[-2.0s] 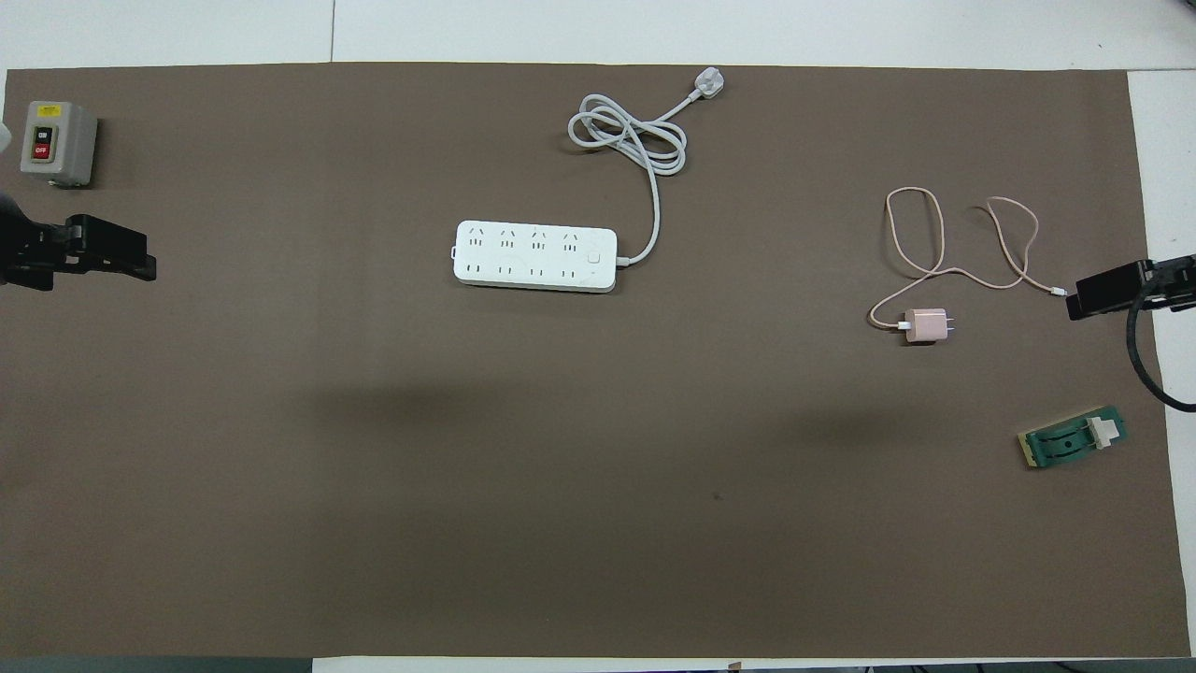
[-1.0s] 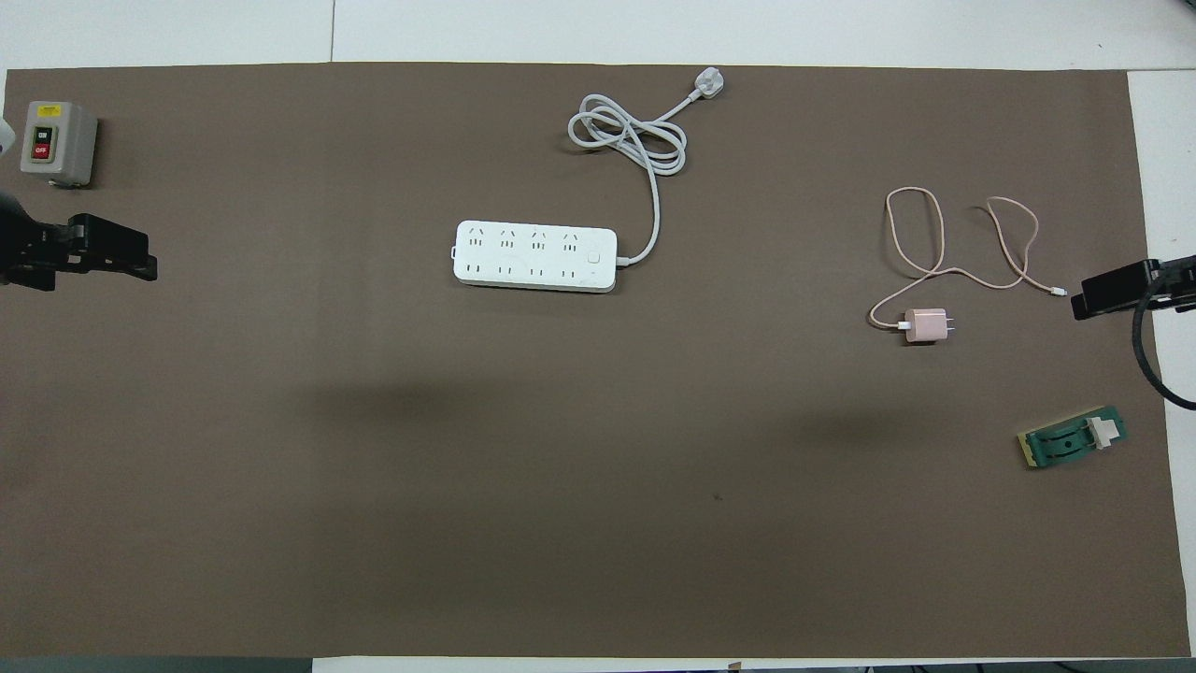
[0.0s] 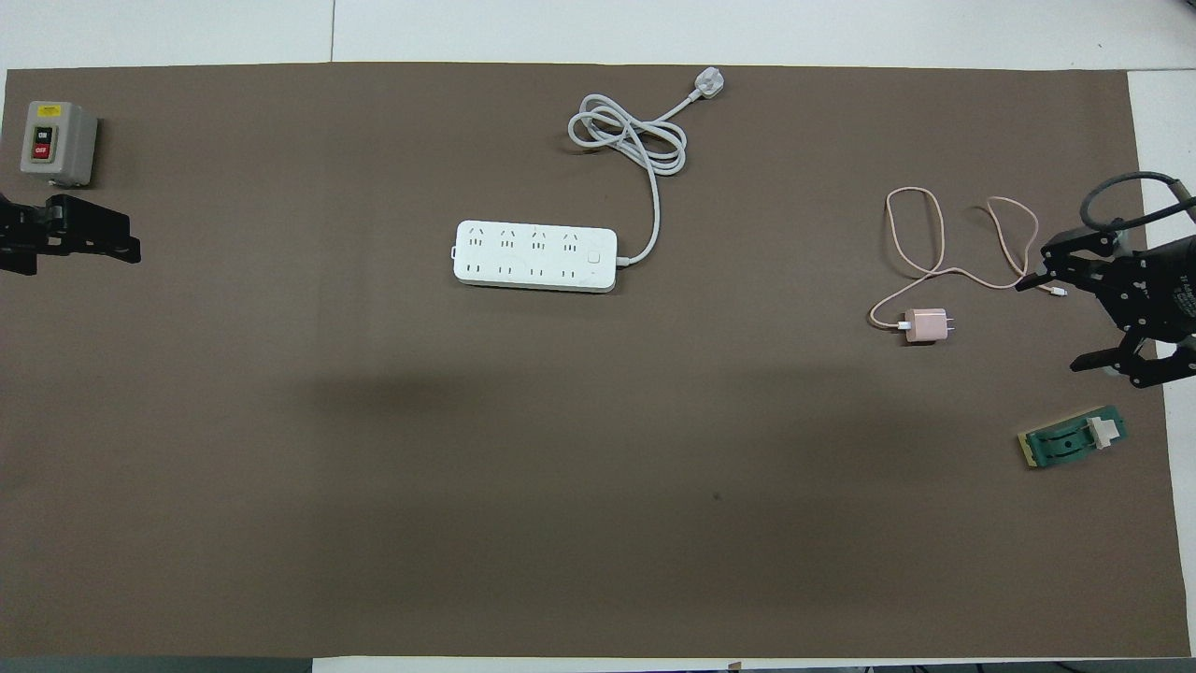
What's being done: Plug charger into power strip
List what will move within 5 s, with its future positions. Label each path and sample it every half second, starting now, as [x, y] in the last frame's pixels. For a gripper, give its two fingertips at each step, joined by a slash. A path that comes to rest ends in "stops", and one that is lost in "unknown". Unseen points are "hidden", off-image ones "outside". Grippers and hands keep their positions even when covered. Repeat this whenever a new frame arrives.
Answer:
robot's left gripper: [128, 251]/[30, 263] [137, 250]/[41, 262] [167, 241]/[79, 256] [167, 247]/[81, 265] [197, 230]/[132, 265] [201, 210]/[160, 248] [197, 178]/[179, 224] [252, 145]/[259, 196] [353, 118]/[363, 167] [437, 167]/[441, 198] [439, 240]/[444, 255]
robot's right gripper: [1074, 360]/[1023, 287] [998, 341]/[980, 266] [963, 335]/[955, 267] [951, 363]/[931, 298] [949, 368]/[930, 304] [941, 367]/[924, 305] [937, 364]/[922, 302] [938, 362]/[924, 300] [938, 360]/[924, 299] [931, 347]/[924, 314] [929, 337]/[922, 303]

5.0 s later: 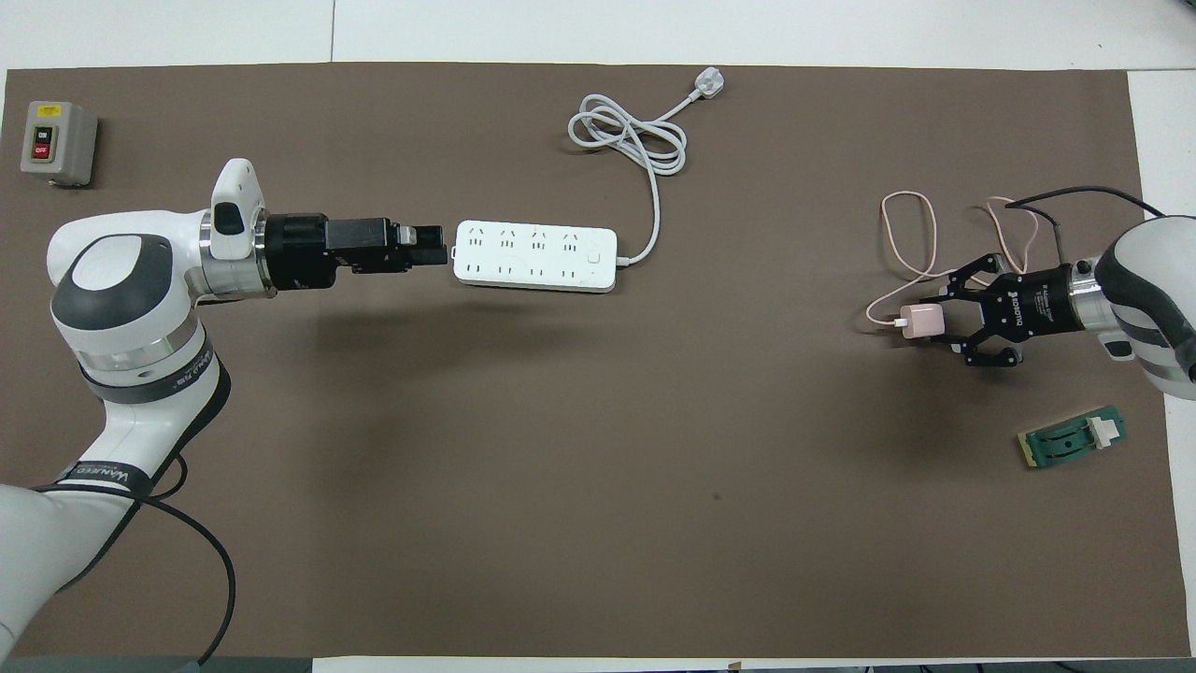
pink charger with cable: [921, 320] [899, 282] [810, 274] [697, 282] [623, 286] [585, 290] [568, 293] [560, 300] [555, 301] [550, 316] [556, 342]
robot's left gripper: [439, 234]/[444, 250] [442, 283]/[459, 289] [465, 290]/[484, 298] [476, 286]/[487, 300] [500, 287]/[508, 303] [527, 285]/[531, 302] [538, 287]/[541, 304] [538, 286]/[540, 301] [555, 295]/[555, 309] [565, 303]/[565, 316] [527, 283]/[531, 297]
robot's right gripper: [928, 339]/[921, 305] [905, 303]/[898, 266] [823, 296]/[816, 257] [711, 303]/[703, 263] [639, 304]/[633, 264] [599, 309]/[595, 270] [584, 311]/[580, 272] [573, 320]/[570, 281] [568, 323]/[566, 283] [562, 338]/[558, 299] [576, 363]/[568, 325]

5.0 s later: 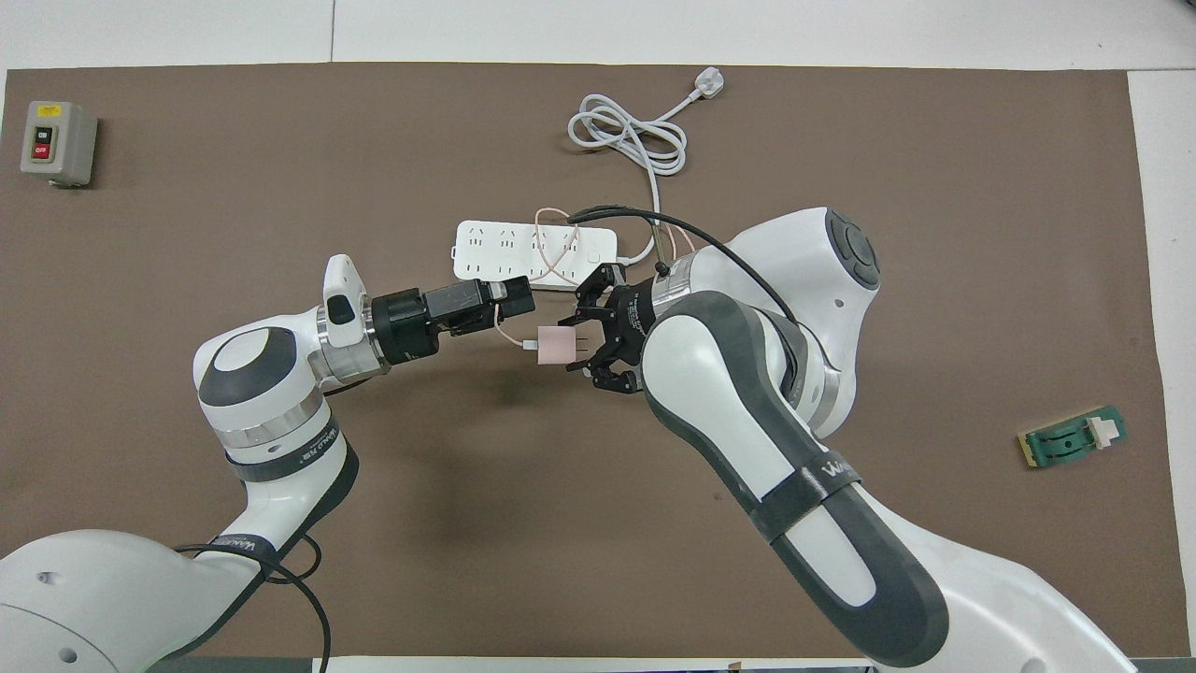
robot's left gripper: [525, 282]/[530, 297] [526, 292]/[529, 305] [533, 306]/[532, 316] [543, 320]/[541, 329] [547, 343]/[543, 349] [545, 346]/[541, 351] [545, 342]/[540, 347] [554, 343]/[549, 346] [560, 343]/[557, 344] stops

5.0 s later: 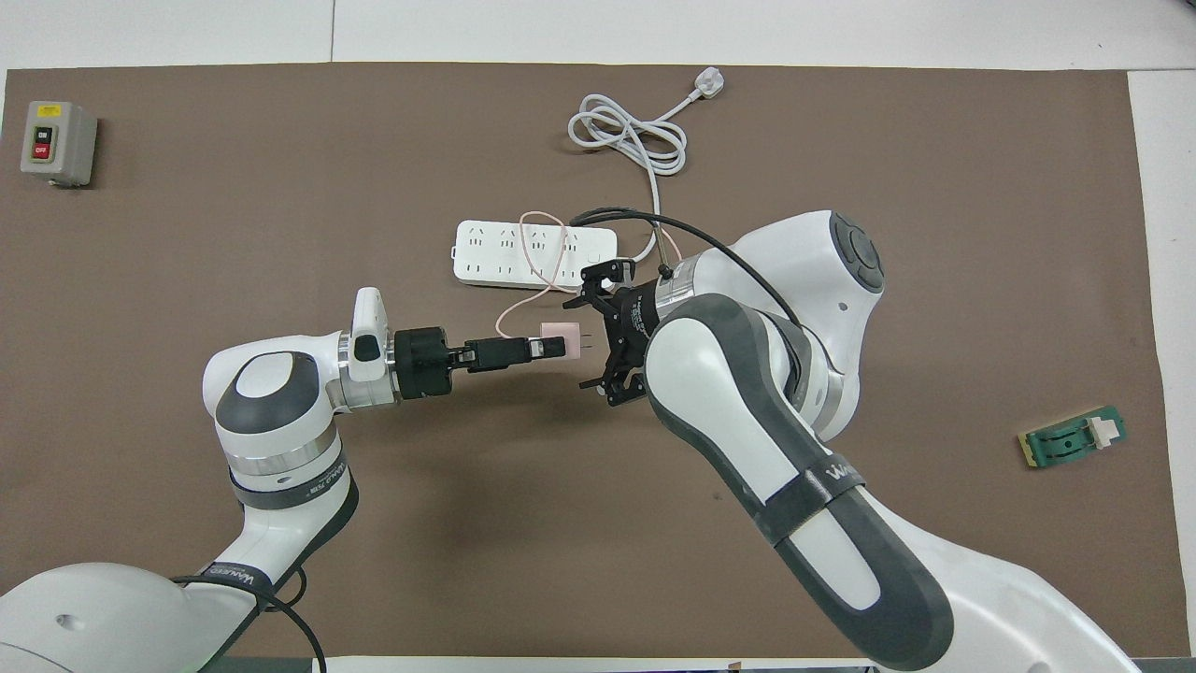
pink charger with cable: [561, 340] [540, 320] [467, 264] [399, 214] [319, 188] [239, 238] [215, 256] [213, 253] [171, 232] [174, 231] [239, 215]
robot's left gripper: [561, 342]/[558, 343] [542, 322]/[540, 324] [462, 260]/[461, 264] [395, 195]/[392, 206] [328, 179]/[313, 196] [231, 224]/[208, 245] [231, 245]/[209, 267] [232, 243]/[209, 265] [181, 221]/[162, 248] [182, 219]/[174, 249] [199, 194]/[200, 224]
robot's right gripper: [588, 378]/[573, 308] [614, 376]/[592, 306] [740, 351]/[695, 290] [905, 324]/[838, 290] [1009, 283]/[934, 270] [1048, 274]/[968, 267] [1107, 292]/[1023, 289] [1116, 302]/[1031, 298] [1162, 289]/[1071, 285] outside/[1114, 277] outside/[1124, 287]

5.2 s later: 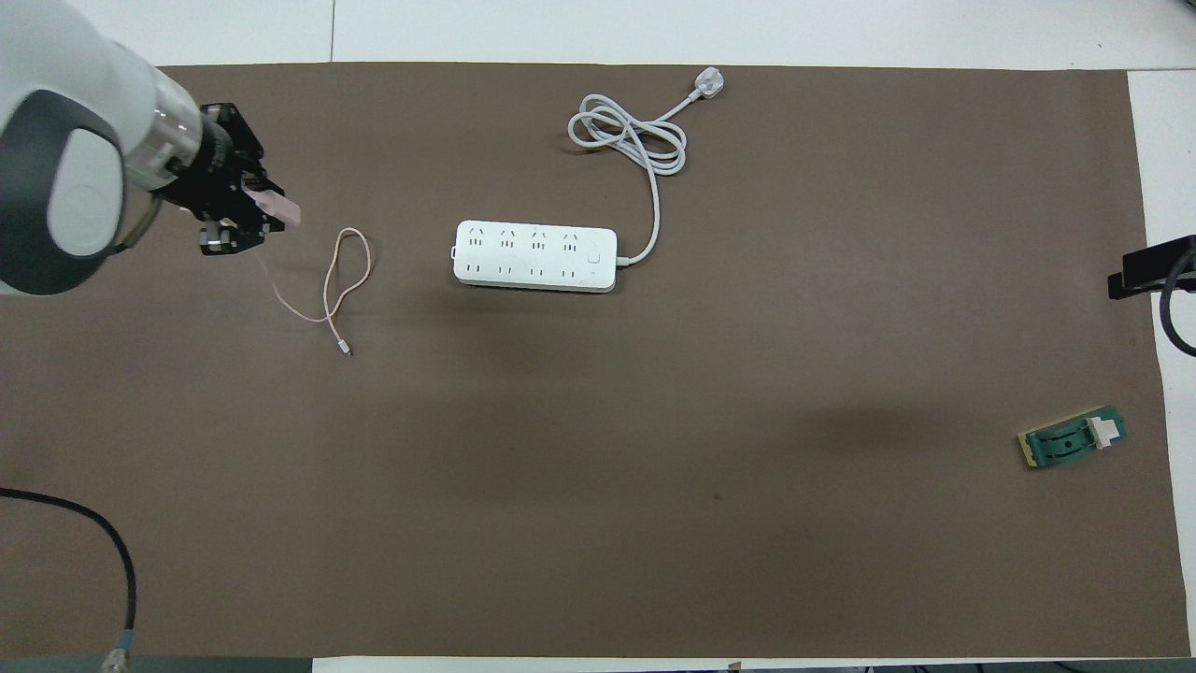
pink charger with cable: [273, 206] [395, 232] [437, 234] hidden hidden hidden hidden hidden hidden hidden hidden
robot's left gripper: [275, 196]/[275, 225] [399, 225]/[398, 250] [435, 223]/[436, 245] [462, 237]/[463, 259] [470, 237]/[471, 259] [472, 227]/[473, 249] [472, 229]/[474, 251] [461, 245]/[462, 268] stops

